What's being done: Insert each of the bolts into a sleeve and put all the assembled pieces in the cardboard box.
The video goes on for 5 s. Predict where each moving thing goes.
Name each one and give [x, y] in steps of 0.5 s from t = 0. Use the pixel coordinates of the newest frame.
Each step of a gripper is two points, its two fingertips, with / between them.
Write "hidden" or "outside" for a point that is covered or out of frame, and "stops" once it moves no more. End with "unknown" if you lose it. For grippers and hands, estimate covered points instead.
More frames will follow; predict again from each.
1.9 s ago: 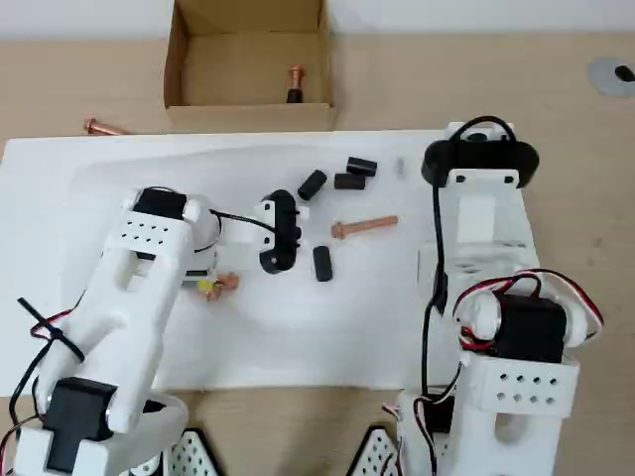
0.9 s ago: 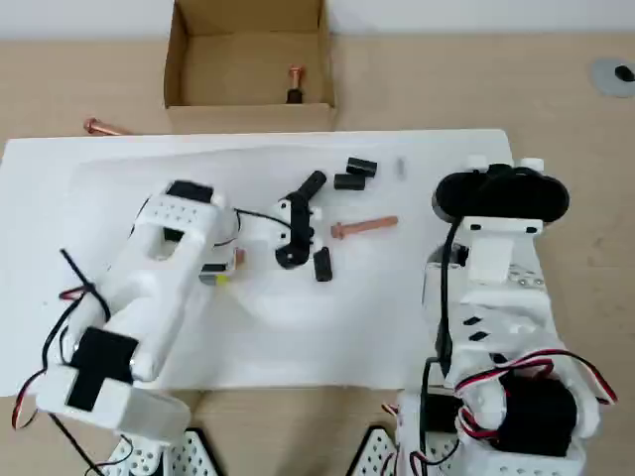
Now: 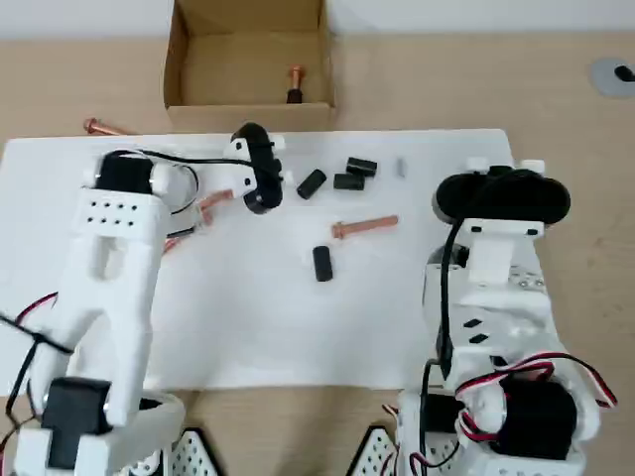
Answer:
copper bolt: [202, 205] hidden hidden hidden hidden [140, 173] [124, 215] [111, 247] [105, 257] stops
left gripper: [189, 200]/[196, 224] [211, 184]/[223, 206] [216, 186]/[228, 207] [218, 188]/[230, 206] [199, 139]/[214, 147] [136, 139]/[155, 139] [114, 195]/[134, 191] [96, 235]/[118, 228] [89, 245]/[112, 238] stops
right gripper: [457, 239]/[475, 239] [451, 244]/[469, 244] [451, 242]/[469, 242] [451, 240]/[469, 240] [451, 239]/[469, 239] [365, 228]/[387, 223] [330, 245]/[355, 238] [310, 260]/[336, 251] [309, 267]/[336, 257] stops

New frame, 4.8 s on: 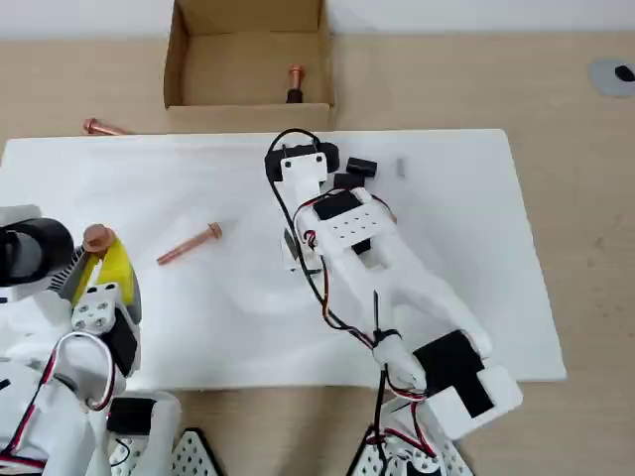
copper bolt: [105, 257] [106, 257] [106, 257] [109, 256] [114, 246] [118, 203] [144, 195] [196, 239] [191, 249] [213, 241] [213, 245]
black sleeve: hidden hidden hidden hidden [351, 201] [317, 252] [233, 289] [225, 295] [225, 294] [227, 292] [226, 288]
left gripper: [89, 245]/[112, 238] [90, 245]/[113, 238] [90, 245]/[113, 238] [93, 246]/[116, 239] [95, 236]/[118, 228] [88, 186]/[112, 176] [116, 176]/[140, 170] [171, 214]/[195, 210] [166, 222]/[191, 219] [192, 211]/[216, 212] [191, 215]/[216, 217]
right gripper: [307, 266]/[334, 258] [308, 267]/[331, 259] [309, 262]/[329, 255] [324, 234]/[344, 228] [340, 212]/[362, 205] [305, 265]/[329, 255] [225, 297]/[242, 278] [217, 302]/[234, 283] [216, 302]/[234, 282] [216, 300]/[235, 279] [216, 299]/[234, 276]

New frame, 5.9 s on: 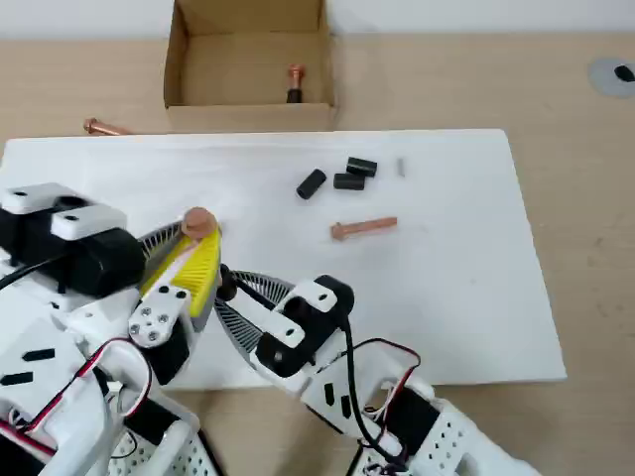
copper bolt: [211, 251] [215, 253] [199, 255] [204, 251] [205, 249] [205, 249] [208, 250] [213, 252] [217, 253] [215, 251] [224, 258]
left gripper: [188, 223]/[214, 226] [195, 223]/[220, 228] [175, 227]/[202, 231] [178, 223]/[207, 227] [180, 221]/[208, 225] [180, 221]/[208, 225] [184, 221]/[212, 225] [190, 223]/[218, 227] [195, 225]/[224, 228] [192, 223]/[225, 225] [210, 231]/[240, 239]

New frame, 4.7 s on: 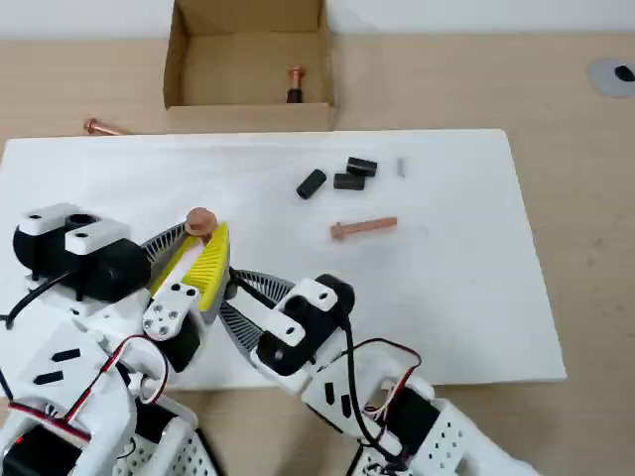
copper bolt: [214, 251] [231, 263] [198, 242] [192, 290] [194, 304] [198, 307] stops
black sleeve: [226, 283] hidden [225, 281] [235, 296] [244, 295] [252, 289] [262, 285] hidden hidden hidden hidden
left gripper: [190, 222]/[225, 223] [222, 237]/[250, 249] [193, 230]/[219, 234] [181, 235]/[208, 239] [168, 250]/[194, 252] [154, 267]/[178, 265] [155, 248]/[180, 244] [158, 268]/[186, 265] [159, 296]/[186, 295] stops
right gripper: [215, 296]/[235, 270] [218, 297]/[238, 271] [214, 294]/[234, 270] [213, 293]/[227, 271] [220, 287]/[233, 267] [229, 280]/[242, 260] [239, 276]/[253, 257] [246, 272]/[263, 255] [257, 271]/[277, 255] [260, 269]/[281, 253] [261, 269]/[282, 252]

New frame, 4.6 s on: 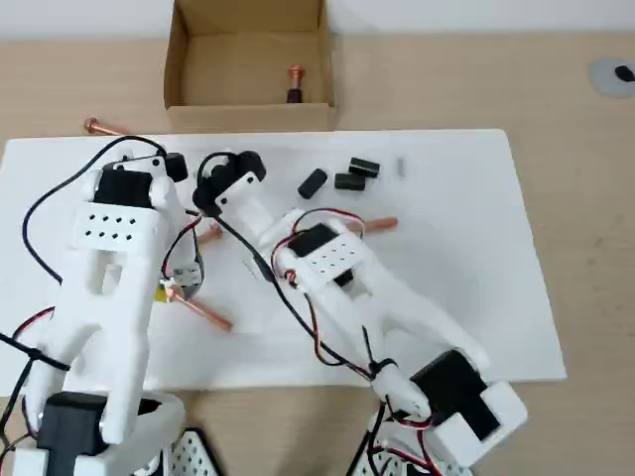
left gripper: [160, 297]/[186, 297] [160, 297]/[186, 297] [160, 297]/[186, 297] [160, 297]/[186, 297] [159, 297]/[185, 297] [152, 298]/[177, 299] [146, 298]/[172, 300] [145, 298]/[171, 300] [143, 302]/[170, 299] [157, 331]/[180, 330] [160, 295]/[188, 286]
right gripper: [260, 268]/[281, 252] [261, 269]/[282, 253] [263, 270]/[284, 253] [264, 271]/[285, 254] [266, 271]/[286, 254] [268, 270]/[287, 253] [271, 268]/[288, 253] [267, 257]/[283, 244] [248, 188]/[266, 178] [256, 162]/[275, 151] [255, 167]/[274, 156]

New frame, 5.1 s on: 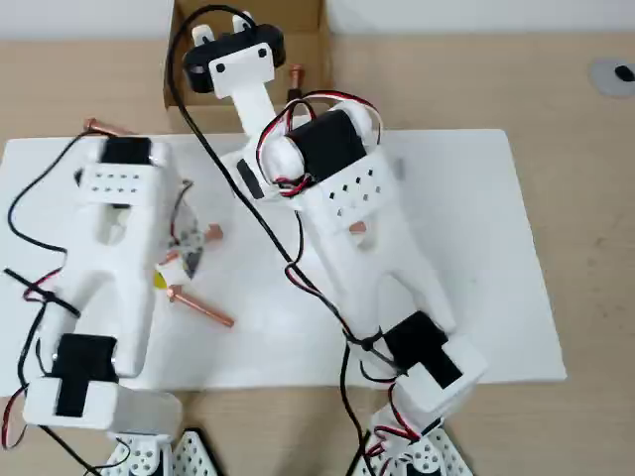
copper bolt: [201, 306] [201, 306] [201, 306] [201, 306] [197, 306] [209, 249] [148, 215] [87, 181] [109, 147] [129, 168] [131, 213]
black sleeve: hidden hidden hidden hidden hidden hidden hidden [261, 206] [223, 235] [198, 254] [190, 262]
left gripper: [161, 288]/[189, 278] [169, 297]/[201, 283] [174, 316]/[201, 302] [180, 316]/[204, 303] [184, 307]/[198, 299] [197, 239]/[215, 236] [128, 205]/[153, 195] [59, 170]/[90, 155] [85, 137]/[112, 123] [103, 158]/[132, 145] [101, 203]/[137, 191]
right gripper: [255, 169]/[274, 158] [255, 169]/[274, 158] [277, 159]/[297, 150] [276, 161]/[296, 152] [276, 163]/[296, 154] [272, 164]/[292, 155] [260, 189]/[283, 177] [248, 215]/[275, 199] [210, 248]/[236, 230] [185, 266]/[211, 247] [176, 271]/[203, 252]

